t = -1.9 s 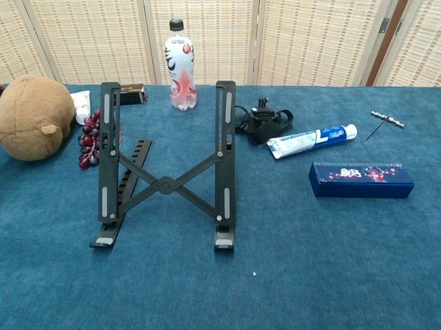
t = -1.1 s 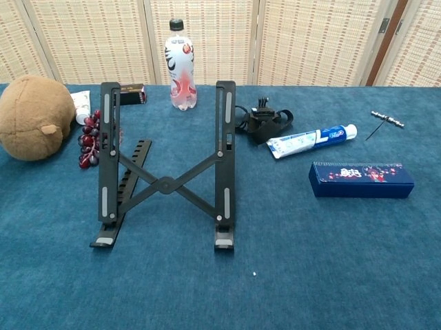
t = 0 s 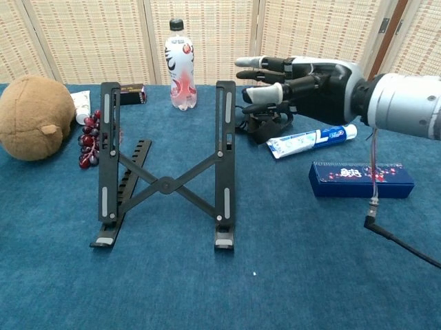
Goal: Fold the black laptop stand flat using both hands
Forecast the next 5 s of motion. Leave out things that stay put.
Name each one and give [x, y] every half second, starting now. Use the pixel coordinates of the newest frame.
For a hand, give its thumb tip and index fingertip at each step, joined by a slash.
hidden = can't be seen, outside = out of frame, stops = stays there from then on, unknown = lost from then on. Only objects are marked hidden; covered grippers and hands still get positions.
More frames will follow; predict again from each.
black folding laptop stand: [166, 170] [158, 170] [147, 177] [145, 179] [145, 180] stops
left robot hand: outside outside [0, 155]/[16, 114] [20, 177]/[61, 134] [39, 198]/[90, 156] [56, 220]/[107, 178] [66, 233]/[114, 189] [61, 234]/[106, 193] [35, 206]/[81, 169] [6, 181]/[34, 139] [0, 180]/[17, 136]
right robot hand: [244, 95]/[236, 63] [221, 112]/[201, 69] [297, 149]/[221, 60] [333, 166]/[232, 60] [386, 135]/[247, 24] [422, 98]/[266, 0] [429, 86]/[278, 0] [425, 85]/[279, 0] [392, 96]/[291, 5] [329, 141]/[260, 61] [250, 169]/[198, 96]

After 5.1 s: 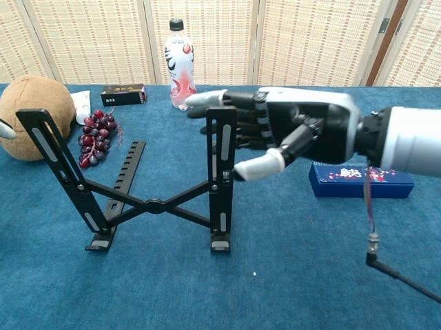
black folding laptop stand: [144, 183] [144, 184] [146, 184] [150, 184] [150, 185] [160, 178] [174, 193] stops
left robot hand: [0, 181]/[15, 136] [0, 189]/[16, 146] [0, 191]/[19, 148] [0, 188]/[15, 144] [0, 180]/[7, 136] [0, 176]/[8, 132] [7, 173]/[30, 127] [49, 164]/[97, 125] [105, 164]/[147, 126] [112, 171]/[156, 121] [125, 170]/[164, 121]
right robot hand: [233, 173]/[185, 102] [223, 196]/[179, 138] [228, 192]/[190, 145] [233, 177]/[196, 129] [223, 166]/[196, 113] [230, 153]/[213, 99] [264, 133]/[253, 71] [284, 152]/[221, 50] [287, 207]/[204, 122] [276, 215]/[198, 144] [254, 218]/[181, 153]

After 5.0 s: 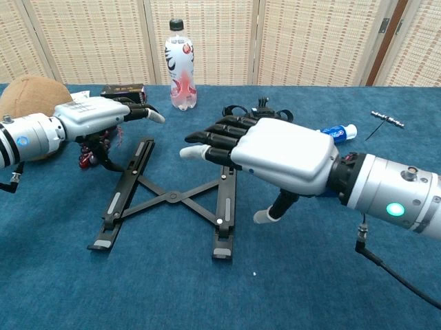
black folding laptop stand: [174, 196] [174, 196] [173, 196] [169, 195] [168, 195] [172, 184] [172, 177] [174, 171] [174, 175] [170, 190] [170, 190]
left robot hand: [125, 170]/[164, 121] [132, 164]/[164, 123] [133, 163]/[164, 124] [130, 163]/[161, 124] [123, 168]/[158, 122] [125, 158]/[163, 123] [121, 157]/[163, 124] [123, 163]/[164, 130] [136, 168]/[170, 132] [126, 179]/[160, 124] [89, 145]/[120, 89]
right robot hand: [254, 218]/[181, 153] [243, 220]/[173, 162] [235, 221]/[167, 165] [230, 221]/[161, 166] [228, 222]/[159, 165] [222, 222]/[154, 163] [219, 217]/[152, 157] [213, 209]/[147, 146] [201, 202]/[135, 138] [202, 205]/[134, 142] [217, 218]/[140, 162]

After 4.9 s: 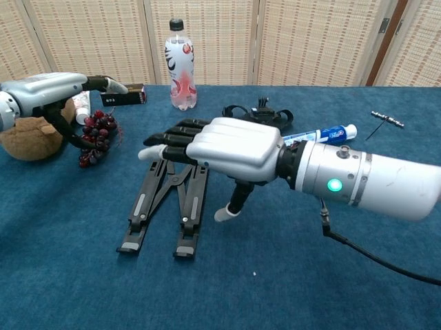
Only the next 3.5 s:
left robot hand: [96, 146]/[127, 91] [63, 137]/[92, 79] [45, 135]/[71, 77] [40, 137]/[65, 79] [37, 135]/[61, 77] [35, 136]/[59, 78] [37, 138]/[62, 80] [40, 138]/[65, 78]
right robot hand: [216, 217]/[139, 156] [224, 221]/[141, 184] [207, 217]/[126, 192] [208, 220]/[129, 201] [199, 221]/[123, 204] [185, 218]/[127, 206] [187, 218]/[143, 208] [212, 199]/[152, 169]

